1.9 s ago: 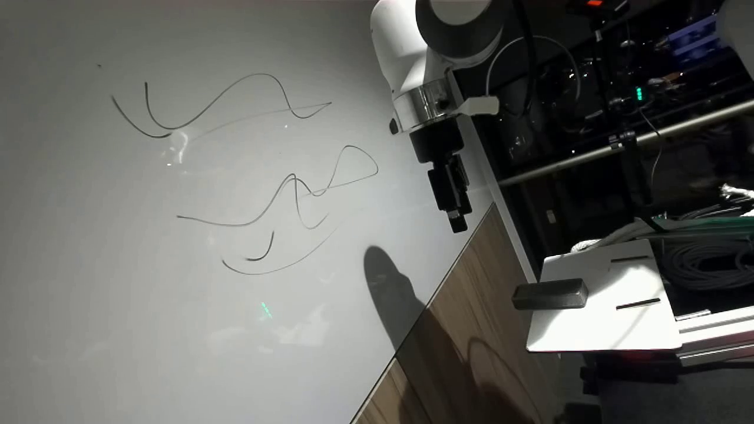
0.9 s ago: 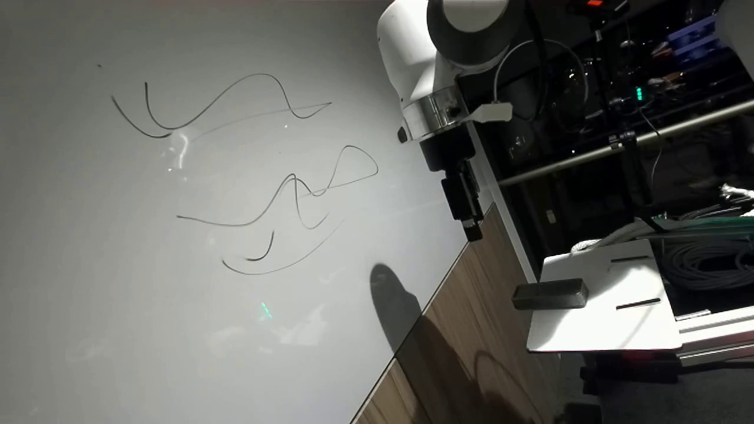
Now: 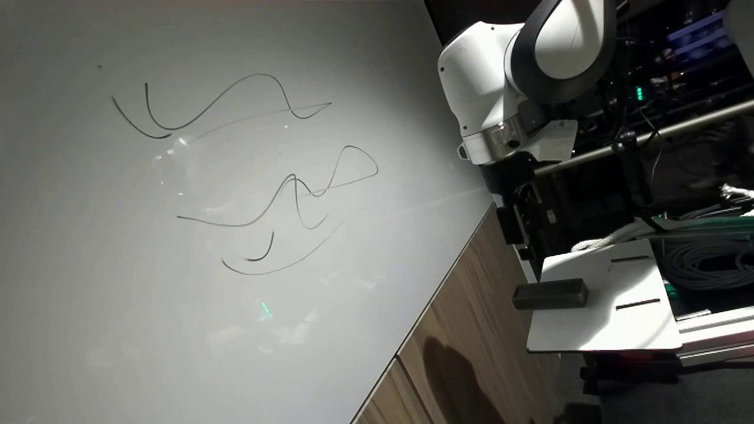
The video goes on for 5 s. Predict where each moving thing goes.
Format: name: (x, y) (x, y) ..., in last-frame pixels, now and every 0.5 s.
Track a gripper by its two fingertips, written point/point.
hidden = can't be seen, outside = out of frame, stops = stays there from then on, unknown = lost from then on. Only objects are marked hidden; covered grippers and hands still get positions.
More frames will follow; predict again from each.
gripper: (536, 230)/(530, 257) (545, 247)/(537, 274) (558, 262)/(553, 291) (562, 266)/(559, 295) (559, 271)/(558, 301) (561, 272)/(559, 301) (566, 279)/(565, 304) (567, 288)/(567, 307) (566, 286)/(567, 311) (561, 282)/(561, 309) (556, 279)/(556, 306)

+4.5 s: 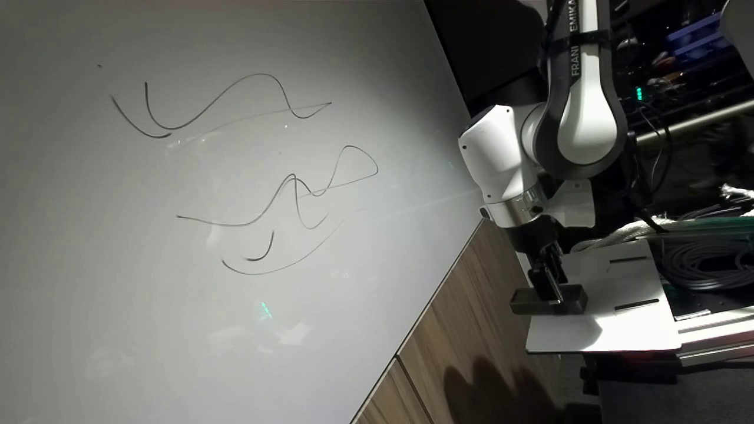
black whiteboard eraser: (549, 300) (549, 300) (548, 301) (544, 300) (519, 288) (443, 248) (348, 183) (249, 112) (180, 114) (148, 141) (143, 154)
gripper: (562, 283)/(563, 310) (555, 279)/(556, 306) (563, 282)/(564, 311) (560, 290)/(562, 309) (538, 278)/(540, 297) (467, 240)/(469, 258) (370, 180)/(366, 196) (278, 108)/(266, 121) (213, 118)/(198, 133) (193, 158)/(175, 178) (180, 174)/(162, 196)

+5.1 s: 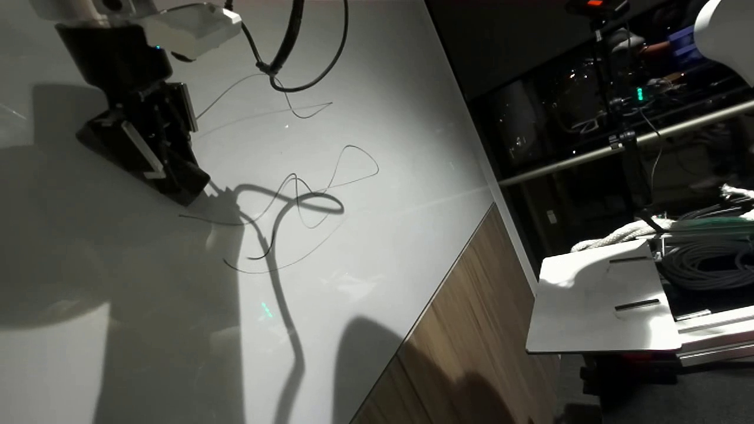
black whiteboard eraser: (144, 155) (210, 105) (270, 97) (329, 93) (341, 113) (316, 108) (278, 94) (255, 89) (252, 98) (290, 85) (305, 77)
gripper: (189, 170)/(173, 191) (243, 117)/(232, 132) (289, 107)/(279, 121) (347, 102)/(339, 114) (356, 122)/(348, 133) (336, 126)/(329, 139) (300, 90)/(292, 103) (263, 111)/(255, 127) (273, 111)/(266, 128) (317, 91)/(312, 105) (324, 84)/(320, 98)

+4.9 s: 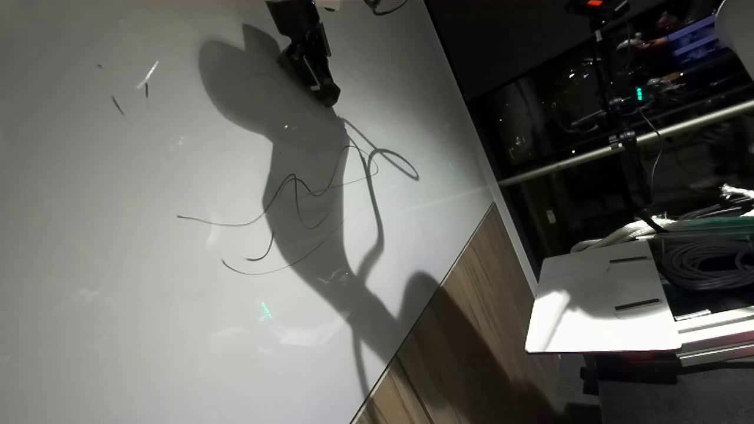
black whiteboard eraser: (309, 77) (294, 77) (276, 84) (260, 92) (276, 87) (291, 82) (302, 94) (277, 97) (246, 104) (212, 116) (188, 113)
gripper: (327, 83)/(322, 98) (314, 88)/(310, 103) (296, 77)/(293, 93) (282, 98)/(280, 115) (287, 87)/(284, 103) (314, 56)/(311, 70) (322, 104)/(316, 116) (303, 124)/(296, 137) (275, 109)/(264, 122) (245, 138)/(232, 153) (225, 132)/(211, 148)

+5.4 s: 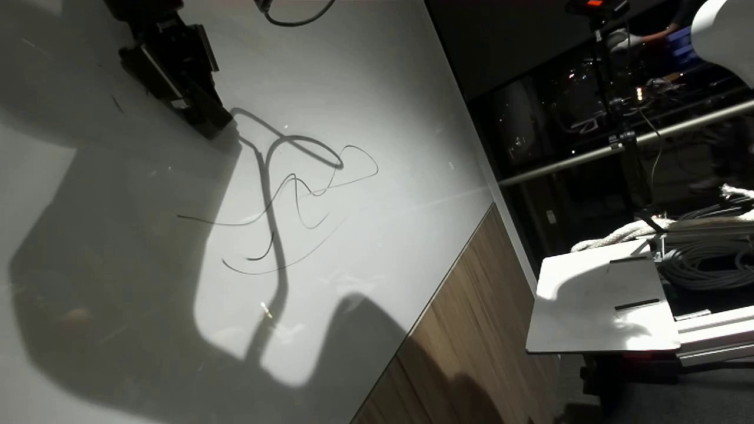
black whiteboard eraser: (176, 91) (169, 95) (162, 100) (153, 103) (115, 90) (84, 49) (72, 20) (83, 24) (94, 27) (116, 48) (146, 87)
gripper: (216, 109)/(201, 124) (197, 111)/(181, 128) (193, 131)/(178, 152) (201, 116)/(187, 136) (173, 110)/(156, 130) (135, 74)/(112, 92) (114, 23)/(86, 35) (128, 34)/(102, 47) (136, 42)/(111, 56) (164, 67)/(141, 81) (194, 107)/(176, 124)

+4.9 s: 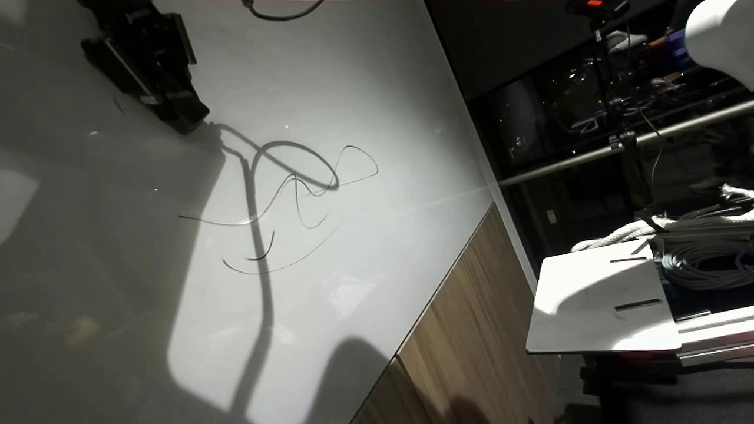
black whiteboard eraser: (145, 81) (151, 118) (142, 120) (102, 91) (94, 42) (103, 19) (92, 34) (63, 48) (34, 62) (32, 50) (29, 40)
gripper: (191, 102)/(173, 118) (198, 133)/(181, 152) (193, 137)/(177, 157) (155, 112)/(137, 132) (144, 63)/(127, 80) (148, 37)/(131, 53) (142, 60)/(126, 78) (120, 89)/(102, 110) (92, 86)/(73, 108) (71, 68)/(52, 91) (94, 63)/(78, 85)

